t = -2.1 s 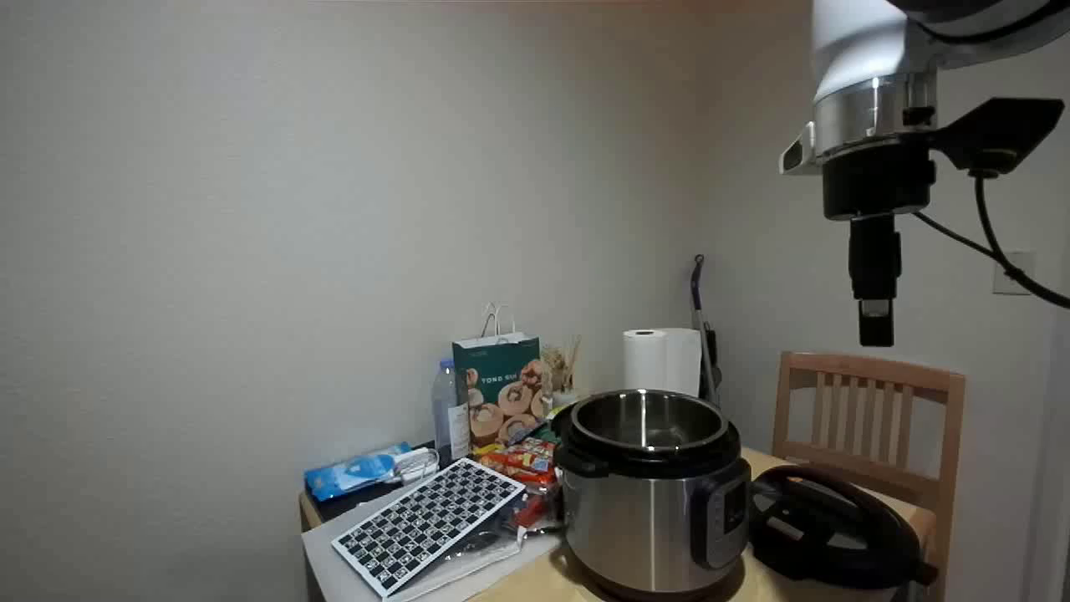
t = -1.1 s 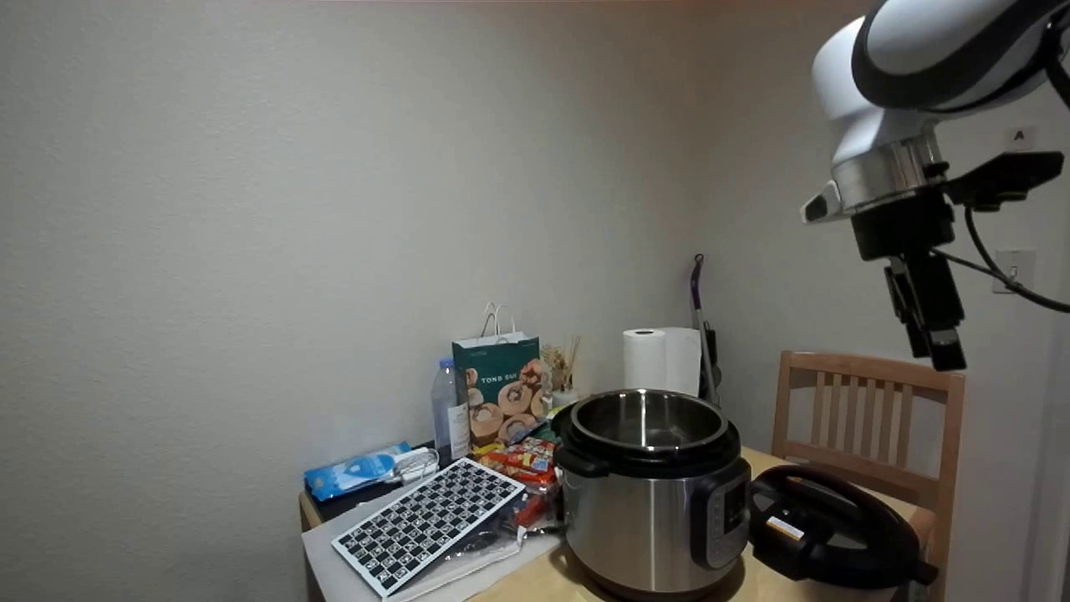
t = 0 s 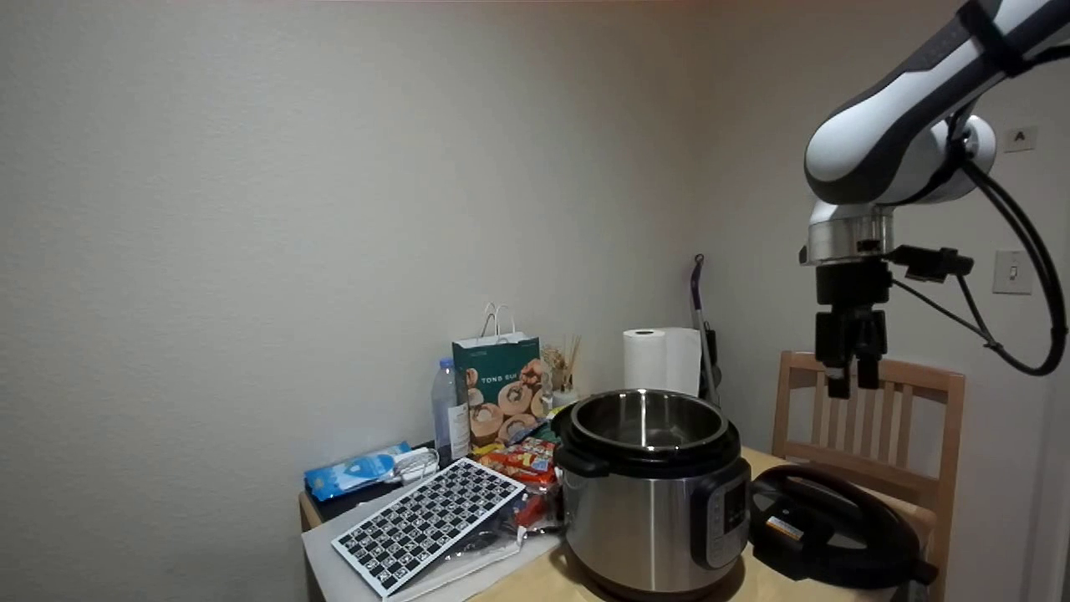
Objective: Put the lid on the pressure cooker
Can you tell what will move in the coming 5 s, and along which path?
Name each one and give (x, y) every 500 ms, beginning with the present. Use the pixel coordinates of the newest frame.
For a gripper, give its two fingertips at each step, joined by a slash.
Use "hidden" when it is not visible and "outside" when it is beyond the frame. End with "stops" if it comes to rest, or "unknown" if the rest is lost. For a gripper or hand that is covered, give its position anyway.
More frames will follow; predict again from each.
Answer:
gripper: (869, 391)/(841, 400) (858, 400)/(822, 406) (855, 423)/(830, 435) (849, 424)/(825, 437) (816, 435)/(792, 451) (815, 452)/(790, 467) (835, 466)/(809, 479) (843, 476)/(821, 485) (834, 468)/(809, 479) (829, 481)/(803, 493) (818, 492)/(803, 499)

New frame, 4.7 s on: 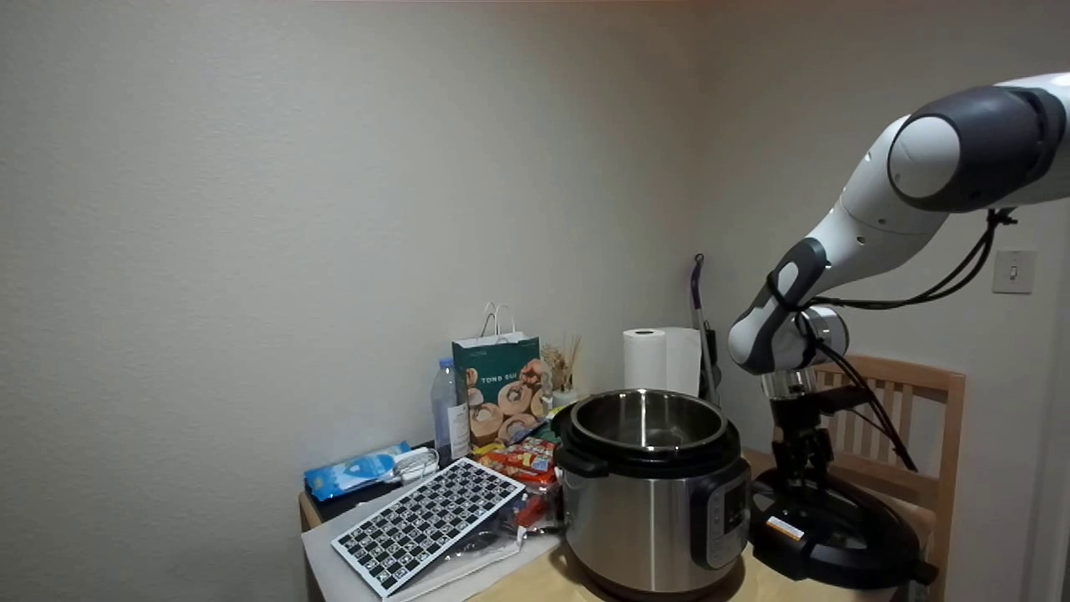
gripper: (825, 490)/(803, 500) (817, 491)/(803, 497) (822, 485)/(807, 495) (822, 480)/(800, 494) (822, 484)/(804, 496) (821, 487)/(808, 496) (823, 477)/(803, 491) (826, 485)/(804, 497) (826, 489)/(816, 493) (828, 480)/(819, 481) (816, 483)/(804, 485)

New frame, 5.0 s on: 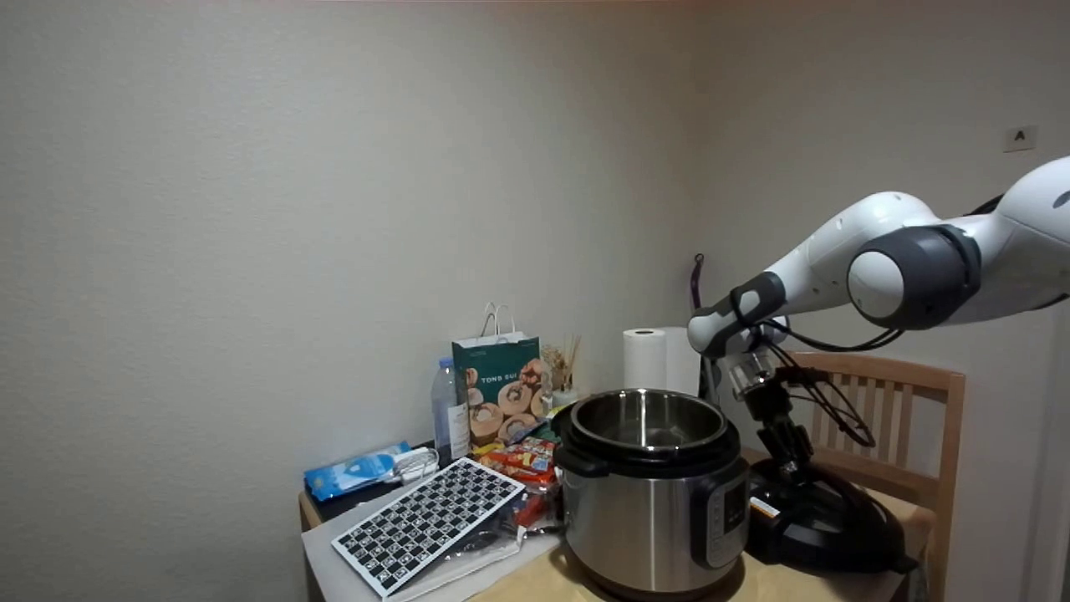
black pressure cooker lid: (821, 520) (821, 524) (821, 528) (815, 526) (796, 515) (796, 515) (801, 521) (815, 536) (823, 545) (824, 546) (832, 551)
gripper: (816, 483)/(804, 485) (818, 485)/(803, 487) (835, 475)/(804, 462) (831, 480)/(800, 463) (806, 467)/(773, 461) (798, 471)/(766, 468) (784, 473)/(753, 470) (833, 491)/(795, 478) (830, 500)/(792, 481) (831, 511)/(791, 492) (852, 528)/(816, 510)

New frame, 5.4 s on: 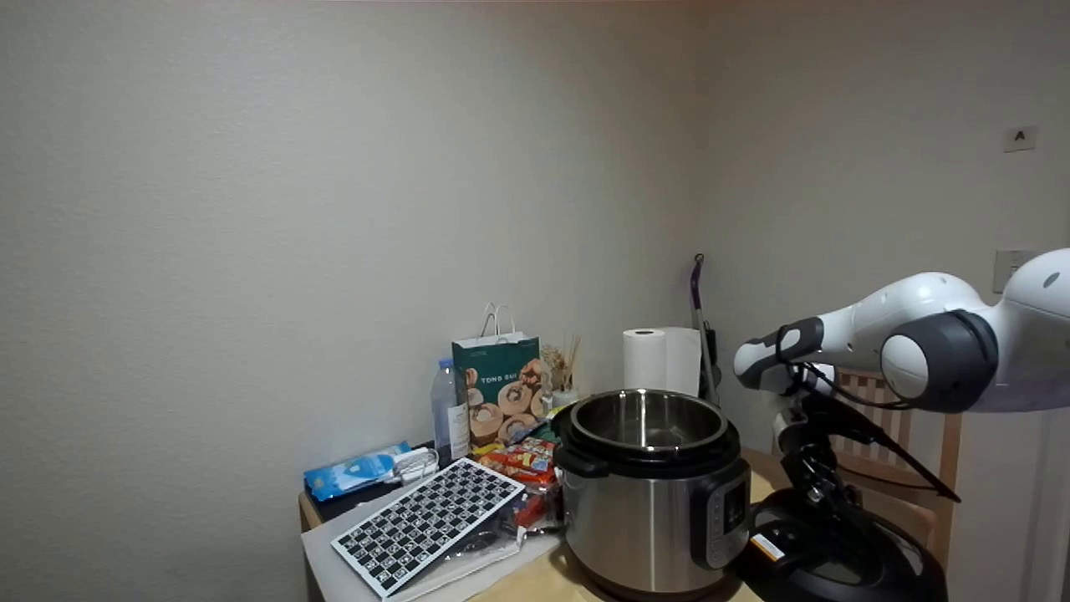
black pressure cooker lid: (838, 555) (831, 536) (801, 487) (769, 460) (751, 445) (740, 434) (729, 423) (719, 411) (712, 378) (720, 364) (706, 342)
gripper: (855, 531)/(833, 520) (826, 504)/(810, 495) (786, 463)/(780, 460) (744, 441)/(740, 439) (730, 427)/(725, 427) (729, 427)/(724, 427) (703, 382)/(698, 382) (704, 399)/(700, 399) (690, 369)/(685, 369) (702, 340)/(697, 341) (690, 350)/(686, 350)

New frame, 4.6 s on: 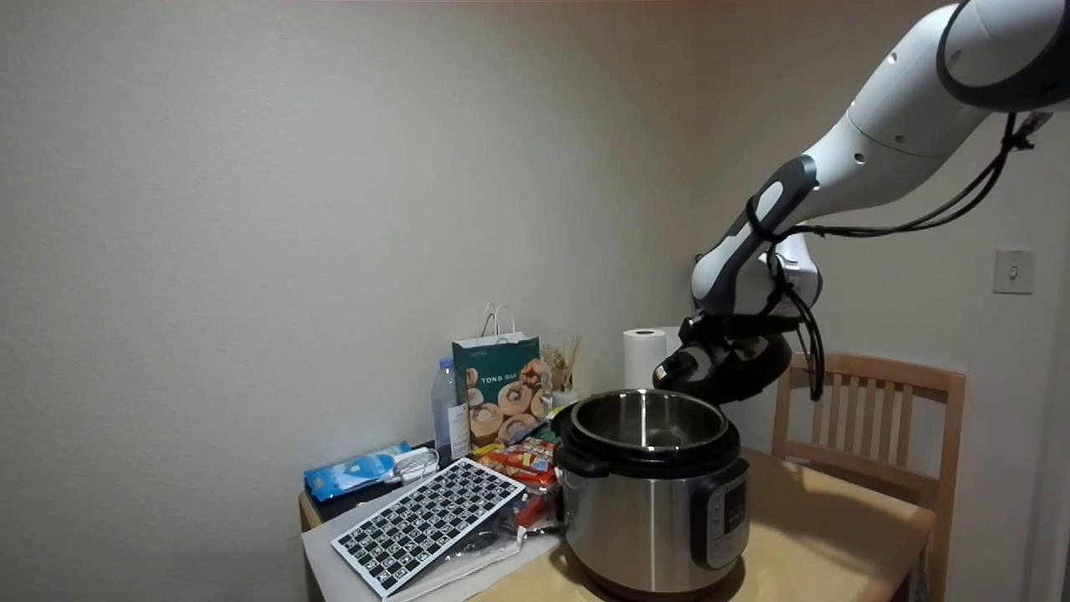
black pressure cooker lid: (722, 363) (701, 337) (684, 303) (668, 299) (655, 327) (649, 362) (643, 398) (642, 416) stops
gripper: (702, 347)/(697, 348) (683, 338)/(678, 339) (667, 274)/(661, 275) (638, 278)/(633, 279) (628, 314)/(623, 315) (607, 378)/(602, 378) (618, 377)/(613, 377) (622, 376)/(616, 376) (636, 384)/(630, 383) (641, 379)/(621, 375) (645, 353)/(607, 346)

